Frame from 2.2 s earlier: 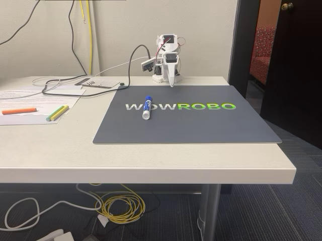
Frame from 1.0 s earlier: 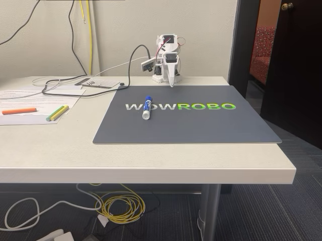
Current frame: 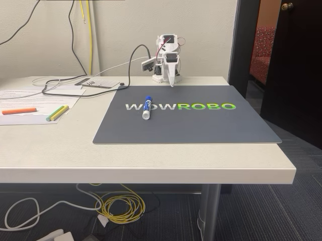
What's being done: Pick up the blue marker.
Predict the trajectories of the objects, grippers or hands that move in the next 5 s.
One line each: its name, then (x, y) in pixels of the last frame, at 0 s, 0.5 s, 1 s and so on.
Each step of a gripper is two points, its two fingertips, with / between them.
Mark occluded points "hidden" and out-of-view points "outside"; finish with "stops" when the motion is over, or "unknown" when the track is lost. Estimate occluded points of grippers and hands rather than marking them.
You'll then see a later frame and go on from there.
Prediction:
gripper: (174, 86)/(174, 86) (171, 72)/(171, 72) (170, 69)/(170, 69) (157, 80)/(157, 80) (148, 85)/(149, 85) (142, 91)/(152, 91) (142, 102)/(155, 103) (141, 107)/(155, 108) (137, 108)/(152, 110) (140, 111)/(155, 113) (141, 113)/(156, 114)

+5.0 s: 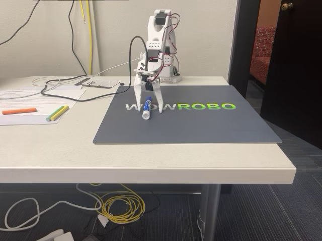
blue marker: (147, 107) (148, 107) (148, 108) (147, 108) (156, 91) (165, 70) (167, 51) (167, 50) (167, 46) (167, 40) (166, 35)
gripper: (141, 113)/(156, 114) (143, 113)/(154, 114) (144, 113)/(150, 113) (144, 112)/(148, 112) (153, 102)/(156, 102) (165, 72)/(168, 70) (168, 51)/(169, 48) (169, 55)/(168, 52) (169, 52)/(168, 49) (168, 38)/(167, 34) (168, 38)/(168, 34)

